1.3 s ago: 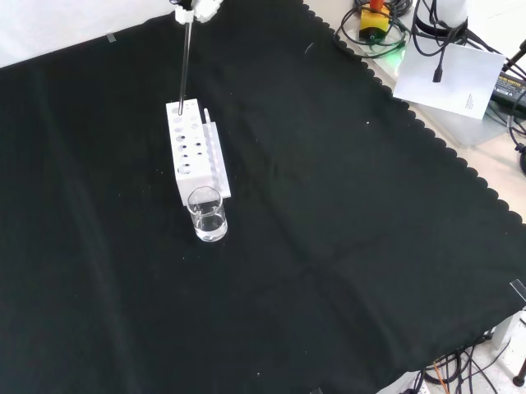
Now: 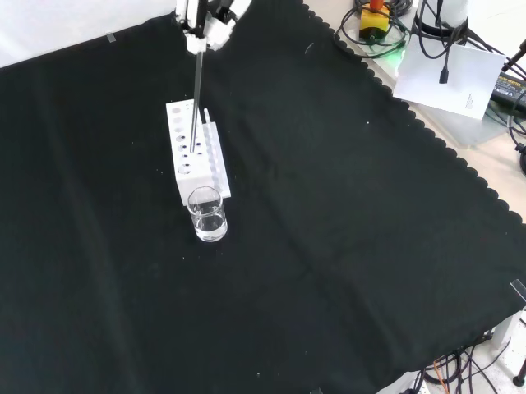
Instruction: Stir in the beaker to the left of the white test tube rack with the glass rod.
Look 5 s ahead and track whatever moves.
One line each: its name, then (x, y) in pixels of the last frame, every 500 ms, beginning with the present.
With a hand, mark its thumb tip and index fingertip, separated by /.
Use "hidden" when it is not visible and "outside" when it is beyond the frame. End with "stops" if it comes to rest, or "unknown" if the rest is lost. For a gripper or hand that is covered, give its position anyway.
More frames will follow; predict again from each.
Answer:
glass rod: (196, 97) (201, 111) (205, 126) (207, 140) (203, 156) (205, 173) (212, 183) (209, 189) (204, 187) (205, 182) (208, 190)
white robot hand: (212, 44)/(200, 44) (216, 60)/(203, 60) (220, 75)/(207, 76) (221, 90)/(208, 92) (214, 110)/(202, 114) (213, 131)/(203, 136) (220, 142)/(209, 148) (217, 149)/(207, 155) (212, 147)/(201, 153) (213, 143)/(202, 149) (217, 150)/(206, 156)

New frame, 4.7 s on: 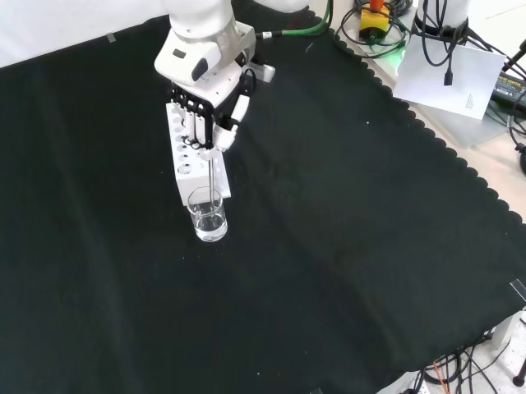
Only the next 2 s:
glass rod: (211, 186) (206, 192) (196, 183) (198, 189) (200, 195)
white robot hand: (220, 147)/(210, 153) (215, 152)/(204, 158) (203, 143)/(192, 149) (205, 149)/(195, 155) (208, 156)/(197, 162)

